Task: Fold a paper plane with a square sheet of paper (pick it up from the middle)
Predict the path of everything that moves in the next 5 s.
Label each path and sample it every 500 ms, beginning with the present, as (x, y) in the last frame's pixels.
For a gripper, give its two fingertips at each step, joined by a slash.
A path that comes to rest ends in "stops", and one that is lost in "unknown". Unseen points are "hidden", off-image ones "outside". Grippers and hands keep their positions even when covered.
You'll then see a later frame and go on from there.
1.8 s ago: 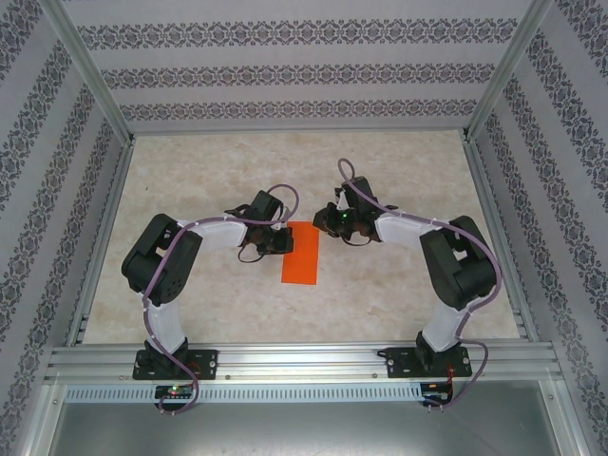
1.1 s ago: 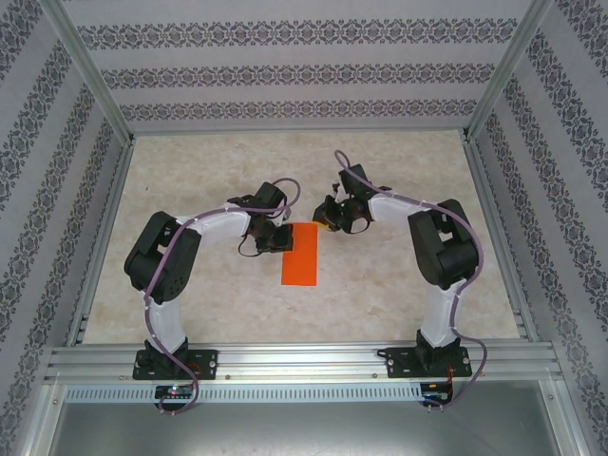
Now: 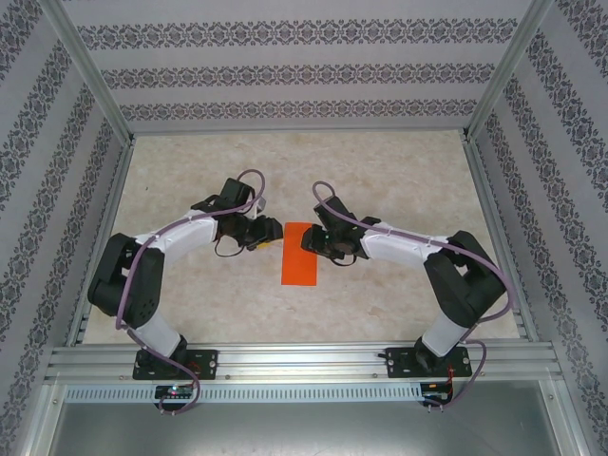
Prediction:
robot's left gripper: (270, 243)/(282, 238) (272, 250)/(284, 244) (274, 252)/(286, 246) (279, 255)/(291, 249) (286, 260)/(296, 256) (290, 256)/(299, 252) (294, 249)/(302, 245) stops
robot's right gripper: (305, 245)/(315, 249) (304, 248)/(314, 252) (305, 251)/(316, 255) (306, 254)/(317, 257) (306, 254)/(316, 257) (314, 250)/(327, 255) (310, 259)/(326, 260) (306, 267)/(324, 262) (294, 272)/(311, 264) (275, 284)/(292, 271) (282, 280)/(291, 272)

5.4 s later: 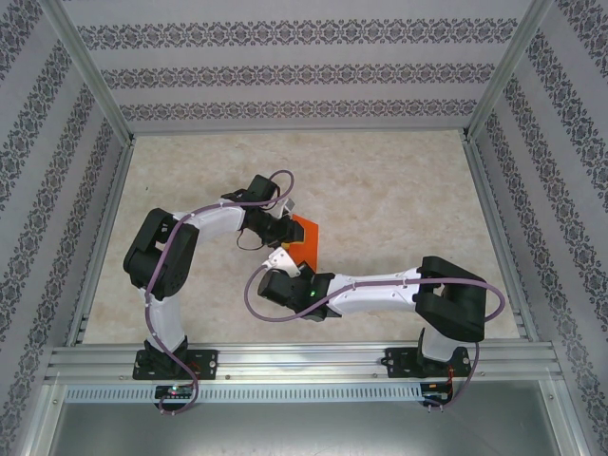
robot's left gripper: (296, 245)/(304, 242) (296, 246)/(303, 243) (296, 246)/(303, 243) (295, 246)/(303, 243) (294, 245)/(302, 242) (277, 231)/(289, 228) (277, 258)/(285, 256) (281, 260)/(296, 255) (291, 258)/(305, 249) (298, 253)/(304, 249) (301, 249)/(307, 245)
robot's right gripper: (291, 274)/(291, 274) (292, 271)/(294, 270) (278, 279)/(292, 269) (288, 274)/(297, 267) (295, 267)/(295, 266) (299, 265)/(299, 265) (304, 258)/(304, 258) (306, 261)/(306, 261) (296, 268)/(299, 267) (301, 275)/(315, 265) (284, 281)/(298, 267)

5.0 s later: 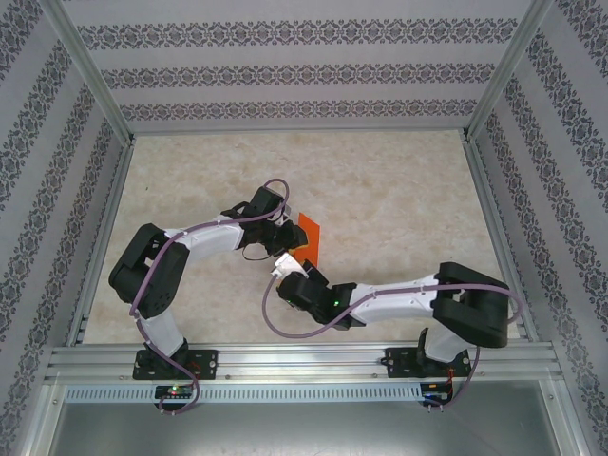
robot's left gripper: (301, 249)/(307, 245) (300, 249)/(306, 246) (281, 245)/(294, 239) (275, 261)/(283, 259) (287, 271)/(293, 269) stops
robot's right gripper: (284, 281)/(299, 267) (295, 270)/(298, 268) (300, 265)/(300, 265) (302, 261)/(302, 261) (304, 264)/(304, 264) (308, 263)/(308, 263) stops

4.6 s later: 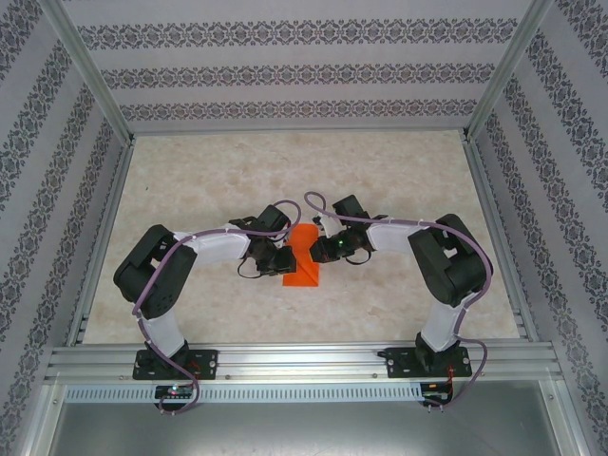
robot's left gripper: (288, 273)/(293, 272) (288, 273)/(292, 272) (288, 267)/(294, 266) (298, 252)/(304, 249) (300, 253)/(305, 250) (299, 252)/(304, 249) (299, 246)/(307, 241) (295, 270)/(300, 268) (294, 274)/(299, 272) (293, 272)/(299, 270) (302, 246)/(307, 243)

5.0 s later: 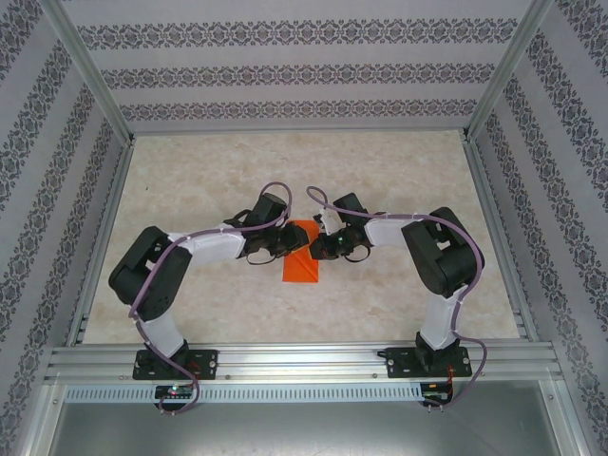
robot's right gripper: (309, 256)/(309, 256) (309, 257)/(309, 257) (309, 255)/(312, 255) (301, 258)/(303, 258) (300, 261)/(301, 261) (303, 269)/(304, 269) (304, 273)/(305, 273) (309, 279)/(311, 279) (313, 284)/(314, 284) (302, 262)/(303, 263) (308, 274)/(309, 274)

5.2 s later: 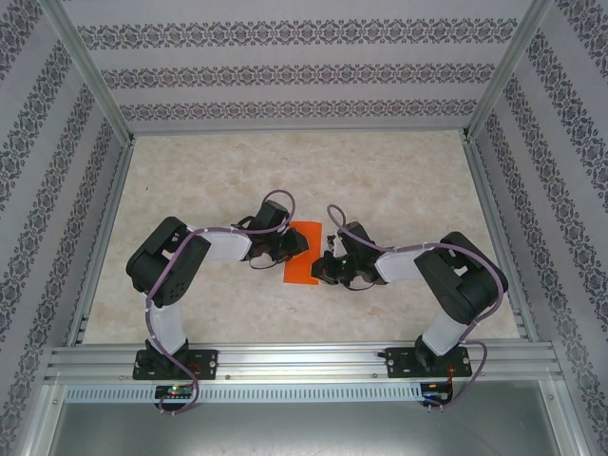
robot's left gripper: (302, 252)/(306, 249) (302, 252)/(306, 249) (302, 252)/(306, 249) (300, 252)/(307, 248) (306, 260)/(309, 258) (304, 266)/(307, 264) (302, 265)/(305, 263) (300, 263)/(304, 261) (298, 255)/(302, 253) (288, 247)/(292, 244) (281, 242)/(285, 239)
robot's right gripper: (310, 276)/(310, 277) (319, 287)/(320, 287) (306, 267)/(307, 268) (309, 275)/(309, 275) stops

